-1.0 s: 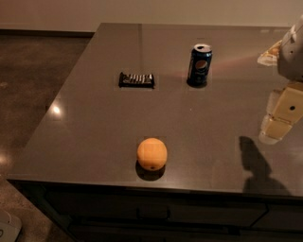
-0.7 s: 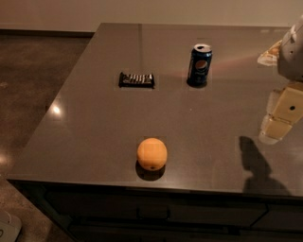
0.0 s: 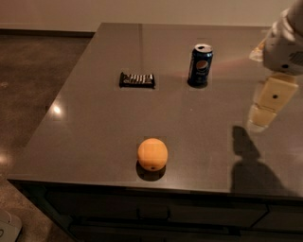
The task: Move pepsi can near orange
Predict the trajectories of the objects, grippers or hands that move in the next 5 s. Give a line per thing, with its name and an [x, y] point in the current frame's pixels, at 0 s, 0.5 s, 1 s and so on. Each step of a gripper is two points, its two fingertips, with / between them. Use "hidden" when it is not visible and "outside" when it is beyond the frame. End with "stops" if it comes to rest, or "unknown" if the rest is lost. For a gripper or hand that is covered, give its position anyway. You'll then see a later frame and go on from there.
robot gripper: [255, 129]/[251, 56] [238, 113]/[242, 52] [227, 99]/[239, 49] [220, 89]/[234, 49] [214, 81]/[228, 50] [207, 78]/[221, 49] [201, 74]/[215, 49] [197, 70]/[209, 50] [197, 67]/[202, 53] [196, 66]/[200, 54] [197, 69]/[201, 55]

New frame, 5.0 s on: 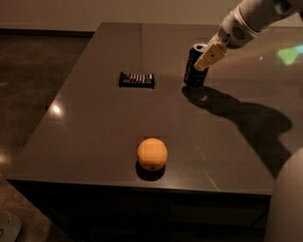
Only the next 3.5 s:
blue pepsi can: [197, 65] [196, 76] [196, 86] [194, 97] [187, 108] [183, 114] [180, 120] [179, 118]
robot gripper: [197, 69]/[201, 55] [199, 79]/[200, 62] [200, 90]/[200, 69] [200, 101]/[197, 77] [195, 112]/[190, 86] [190, 120]/[184, 92] [188, 124]/[181, 95] [187, 125]/[181, 95]

